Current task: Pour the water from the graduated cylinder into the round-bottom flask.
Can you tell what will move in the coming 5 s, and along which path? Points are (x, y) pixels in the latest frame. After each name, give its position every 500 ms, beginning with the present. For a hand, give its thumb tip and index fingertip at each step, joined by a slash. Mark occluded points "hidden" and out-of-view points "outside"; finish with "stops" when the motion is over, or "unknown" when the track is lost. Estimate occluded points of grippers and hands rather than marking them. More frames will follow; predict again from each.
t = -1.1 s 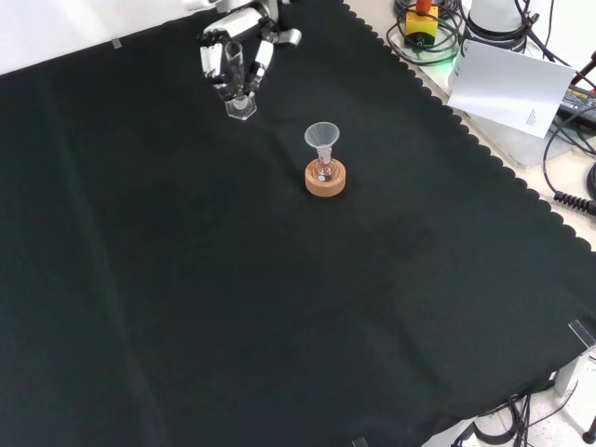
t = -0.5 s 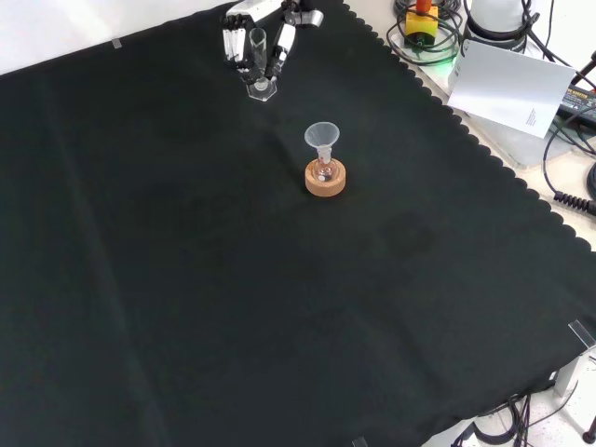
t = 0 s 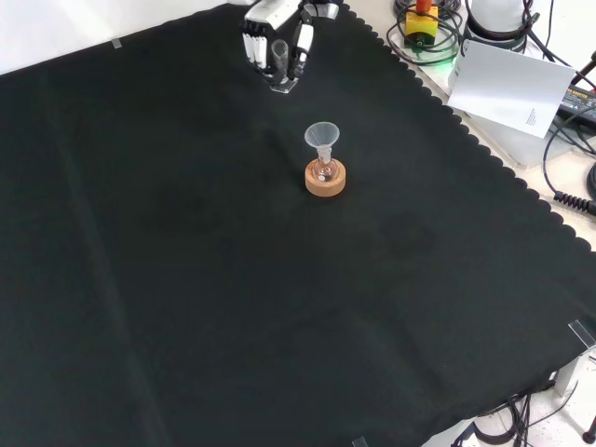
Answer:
clear graduated cylinder: (281, 65) (304, 72) (312, 69) (316, 68) (314, 72) (317, 80) (316, 83) (314, 82) (313, 82) (315, 85) (314, 88)
white five-fingered robot hand: (294, 75)/(273, 74) (319, 83)/(298, 86) (327, 81)/(305, 86) (331, 82)/(308, 89) (331, 83)/(308, 93) (333, 88)/(314, 102) (332, 88)/(312, 102) stops

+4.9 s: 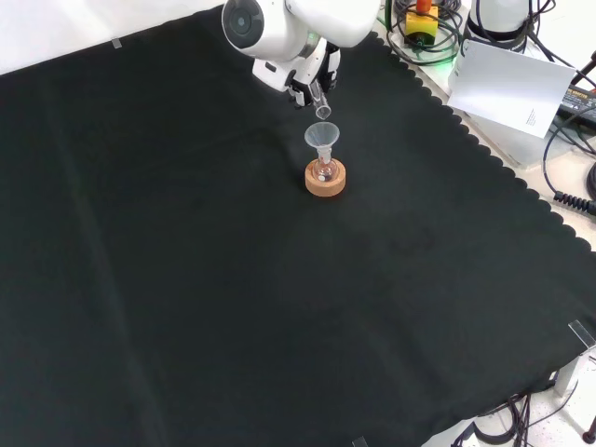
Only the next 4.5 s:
clear graduated cylinder: (315, 88) (313, 88) (313, 89) (314, 91) (314, 92) (314, 91) (312, 89) (304, 75) (303, 69) (334, 102)
white five-fingered robot hand: (329, 89)/(309, 103) (327, 89)/(308, 103) (326, 88)/(307, 102) (326, 89)/(307, 102) (326, 89)/(308, 102) (325, 89)/(307, 102) (323, 88)/(305, 101) (319, 78)/(299, 90) (318, 74)/(296, 84) (349, 103)/(326, 120)

